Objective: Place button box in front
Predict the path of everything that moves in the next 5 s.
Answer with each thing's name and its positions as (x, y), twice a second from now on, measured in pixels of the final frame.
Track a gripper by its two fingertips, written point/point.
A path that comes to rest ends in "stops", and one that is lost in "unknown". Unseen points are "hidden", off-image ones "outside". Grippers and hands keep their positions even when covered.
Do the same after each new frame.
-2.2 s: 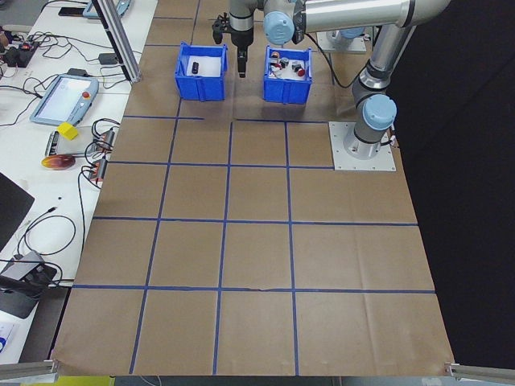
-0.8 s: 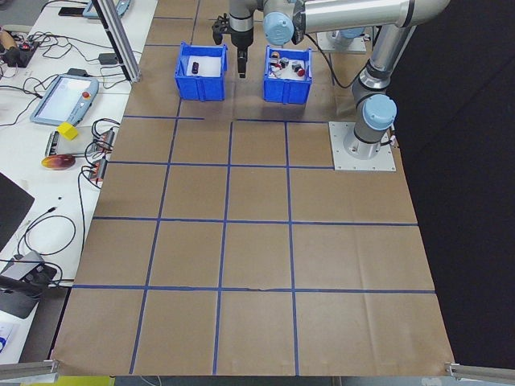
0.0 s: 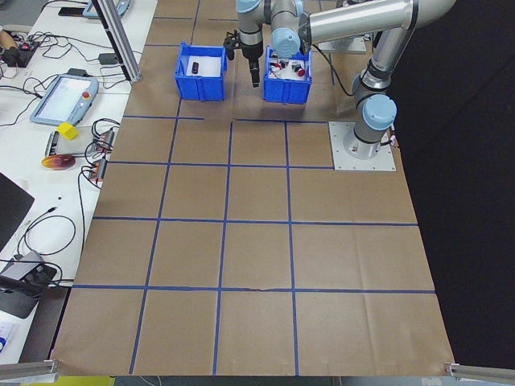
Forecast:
blue bin with buttons: (287, 76) (287, 76) (287, 76) (287, 76) (287, 76) (287, 76) (287, 76) (284, 75) (278, 75) (272, 75) (244, 76)
blue bin with black part: (201, 72) (201, 72) (201, 72) (201, 72) (201, 72) (201, 72) (201, 72) (197, 61) (191, 41) (185, 21) (193, 4)
left gripper: outside outside (211, 12)/(231, 18) (206, 32)/(228, 35) (207, 44)/(227, 46) (211, 52)/(226, 53) (215, 60)/(226, 60) (214, 52)/(222, 52) (209, 30)/(215, 30) (204, 9)/(209, 9) outside
right gripper: (256, 87)/(253, 78) (273, 82)/(263, 75) (288, 76)/(272, 72) (302, 69)/(282, 66) (309, 68)/(288, 66) (311, 70)/(293, 68) (313, 72)/(297, 70) (310, 72)/(298, 70) (304, 71)/(295, 69) (298, 69)/(292, 68) (271, 72)/(266, 71)

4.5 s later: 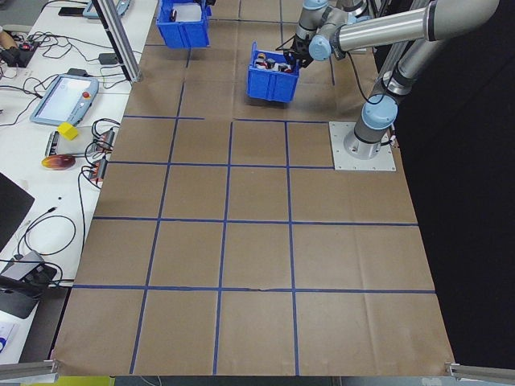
blue bin with buttons: (273, 75) (245, 76) (230, 75) (217, 73) (205, 71) stops
blue bin with black part: (184, 22) (193, 5) (206, 3) (220, 3) (234, 4) (242, 6) (248, 9) (253, 16) (258, 26) (263, 38) (270, 51)
left gripper: (204, 9)/(209, 9) outside outside outside outside outside outside outside outside (283, 23)/(288, 23) (289, 36)/(294, 36)
right gripper: (299, 69)/(293, 68) (271, 72)/(266, 71) (256, 71)/(251, 70) (242, 70)/(237, 69) (228, 69)/(223, 68) (226, 66)/(217, 65) (227, 63)/(214, 61) (238, 59)/(224, 55) (257, 54)/(244, 47) (266, 52)/(257, 42) (257, 54)/(256, 46)

